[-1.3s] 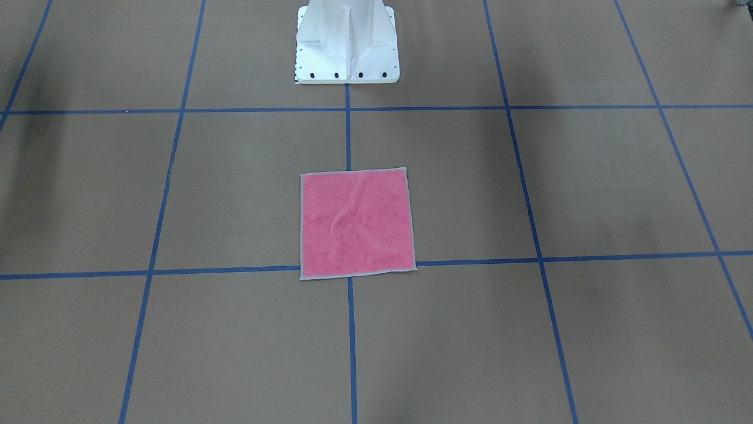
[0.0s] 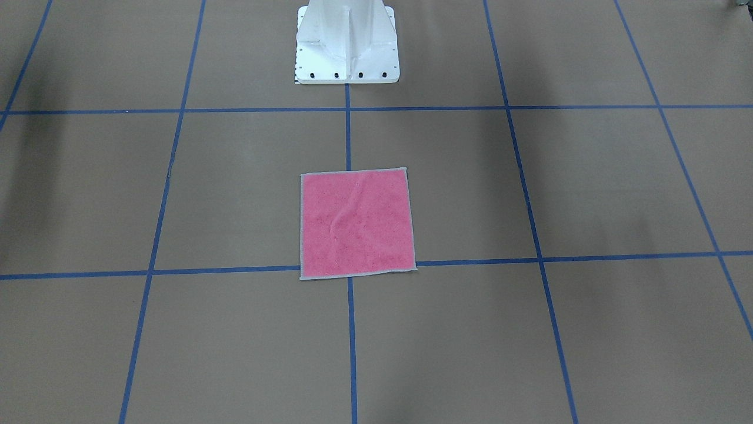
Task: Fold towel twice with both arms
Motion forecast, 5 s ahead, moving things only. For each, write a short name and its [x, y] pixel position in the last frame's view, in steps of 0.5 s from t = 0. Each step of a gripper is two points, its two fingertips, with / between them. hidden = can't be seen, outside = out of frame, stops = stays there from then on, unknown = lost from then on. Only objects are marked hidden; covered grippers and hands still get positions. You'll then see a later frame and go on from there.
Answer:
robot's left gripper: outside outside outside outside outside outside/[729, 132] [728, 146]/[691, 145] [668, 156]/[632, 159] [612, 160]/[576, 165] [553, 161]/[517, 168] [508, 159]/[473, 167]
robot's right gripper: outside outside outside [36, 158]/outside [108, 163]/[70, 168] [203, 162]/[167, 164] [293, 159]/[257, 161] [332, 160]/[296, 162] [337, 157]/[301, 161] [328, 172]/[294, 170] [326, 177]/[292, 172]

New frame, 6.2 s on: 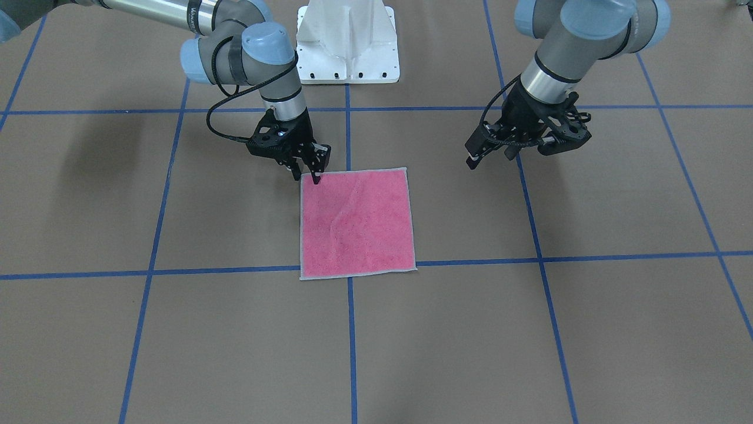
pink and grey towel: [356, 223] [356, 223] [355, 221] [350, 218] [345, 214] [343, 212] stops
robot's left gripper: [506, 158]/[471, 166] [506, 158]/[471, 167] [499, 158]/[465, 167] [456, 154]/[422, 163] [416, 153]/[384, 162] [400, 153]/[376, 163] [394, 160]/[374, 168] [390, 161]/[376, 167] [391, 163]/[382, 167] [391, 164]/[388, 166] [385, 160]/[385, 160]
robot's right gripper: [319, 182]/[299, 179] [311, 181]/[308, 180] [309, 178]/[308, 178] [303, 171]/[302, 171] [300, 167]/[299, 167] stops

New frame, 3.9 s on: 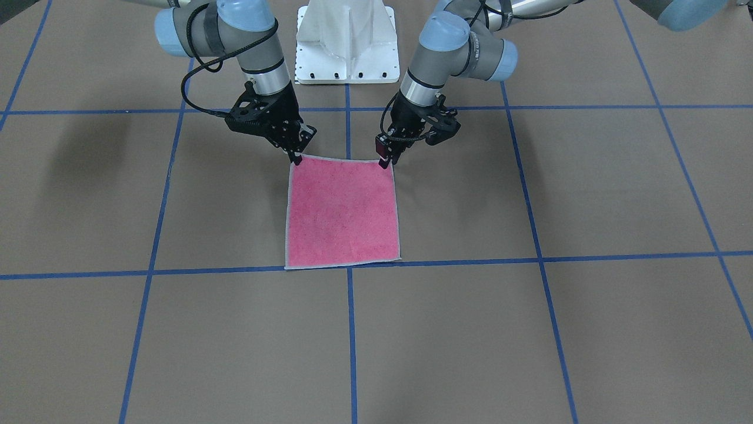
pink and grey towel: [342, 212] [341, 211] [339, 210] [338, 210] [339, 219] [339, 229] [341, 236] stops
robot's left gripper: [390, 163]/[382, 167] [392, 164]/[387, 166] [386, 161]/[386, 161] [383, 163]/[383, 163] [396, 196]/[396, 196] [395, 223]/[395, 223] [396, 231]/[396, 231] [400, 239]/[398, 240] [412, 245]/[393, 263] [412, 237]/[387, 260] [413, 236]/[388, 259]
robot's right gripper: [299, 163]/[298, 163] [298, 164]/[298, 164] [299, 162]/[298, 162] [294, 165]/[293, 165] [290, 193]/[289, 193] [296, 226]/[295, 225] [297, 240]/[296, 239] [302, 261]/[284, 248] [303, 267]/[272, 245] [297, 253]/[268, 233] [302, 240]/[274, 222]

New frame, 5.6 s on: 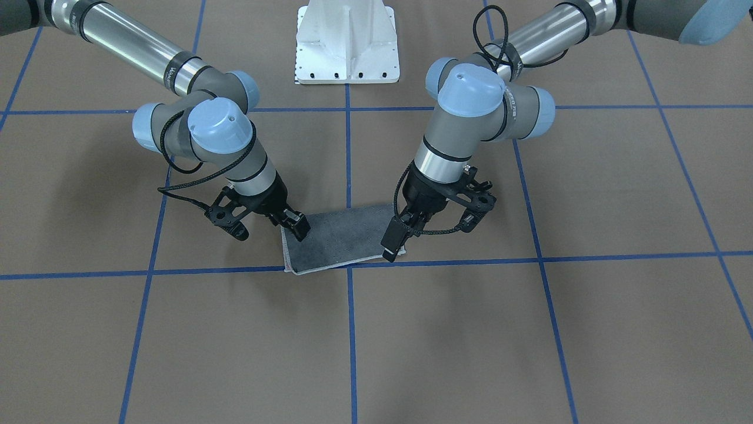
pink and grey towel: [342, 238] [342, 238] [342, 238] [342, 238] [342, 238] [342, 238] [342, 238] [341, 237] [341, 223] [341, 204] [342, 187]
robot's right gripper: [303, 239]/[278, 222] [292, 237]/[284, 232] [281, 227]/[273, 221] [280, 221]/[273, 215] [288, 228]/[266, 210] [293, 233]/[274, 216] [283, 232]/[279, 229] [281, 231]/[280, 230] [282, 209]/[282, 209] [299, 167]/[298, 166] [326, 136]/[326, 136]

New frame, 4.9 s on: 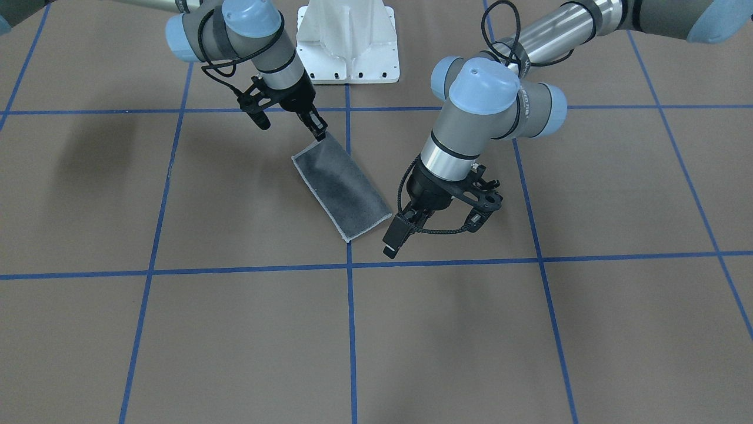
pink and grey towel: [341, 187] [345, 184] [349, 180] stops
robot's left gripper: [414, 231]/[389, 255] [414, 231]/[390, 254] [415, 230]/[391, 254] [415, 224]/[390, 247] [404, 183]/[379, 199] [386, 142]/[364, 154] [369, 127]/[352, 136] [363, 125]/[349, 132] [362, 128]/[352, 133] [356, 130]/[356, 130] [352, 134]/[351, 135]
robot's right gripper: [322, 139]/[322, 139] [342, 127]/[342, 127] [352, 131]/[350, 129] [344, 150]/[330, 134] [318, 171]/[298, 146] [305, 183]/[285, 158] [301, 184]/[281, 159] stops

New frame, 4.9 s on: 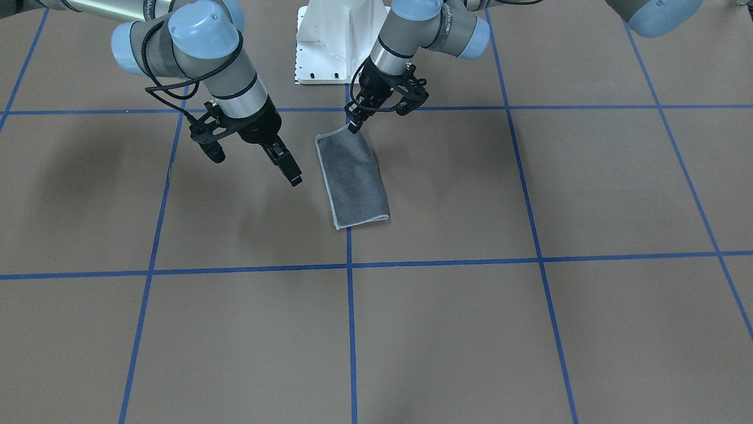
pink and grey towel: [353, 177] [356, 191] [359, 204] [359, 214] [360, 224] [359, 231] [358, 237] [357, 244] stops
robot's left gripper: [352, 132]/[352, 132] [357, 152]/[356, 152] [360, 169]/[359, 169] [362, 200]/[362, 200] [363, 224]/[363, 225] [355, 247]/[355, 247] [345, 259]/[343, 261] [352, 257]/[333, 278] [396, 245]/[374, 272] [446, 214]/[427, 237] [458, 196]/[440, 217]
robot's right gripper: [297, 183]/[278, 158] [295, 184]/[275, 159] [290, 185]/[271, 160] [287, 187]/[267, 161] [287, 187]/[267, 162] [286, 187]/[266, 162] [283, 188]/[263, 162] [281, 188]/[262, 162] [305, 195]/[284, 171] [343, 211]/[318, 190] [361, 204]/[335, 193]

